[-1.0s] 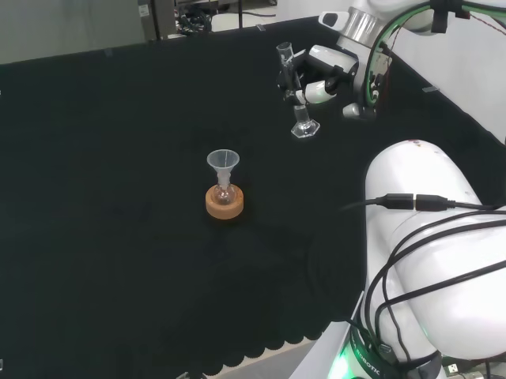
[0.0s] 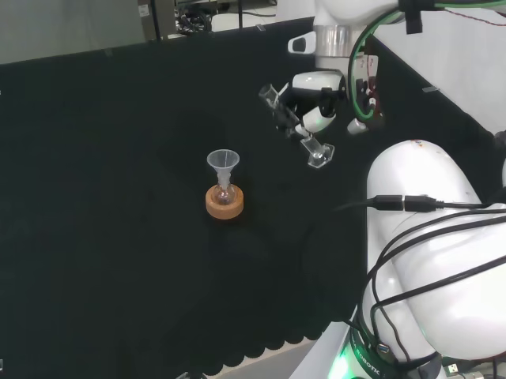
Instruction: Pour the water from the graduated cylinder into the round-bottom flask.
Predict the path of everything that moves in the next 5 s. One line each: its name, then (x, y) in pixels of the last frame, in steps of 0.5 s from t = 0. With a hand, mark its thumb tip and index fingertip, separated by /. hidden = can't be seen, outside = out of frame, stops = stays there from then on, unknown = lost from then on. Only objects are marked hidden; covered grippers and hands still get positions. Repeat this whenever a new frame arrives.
clear glass graduated cylinder: (296, 126) (293, 144) (287, 146) (281, 148) (279, 149) (282, 150) stops
white and black robot hand: (290, 132)/(276, 111) (288, 152)/(271, 133) (281, 154)/(265, 138) (274, 156)/(260, 142) (272, 158)/(257, 145) (275, 160)/(259, 146) (279, 161)/(261, 147) (280, 162)/(262, 147) (278, 161)/(260, 146) stops

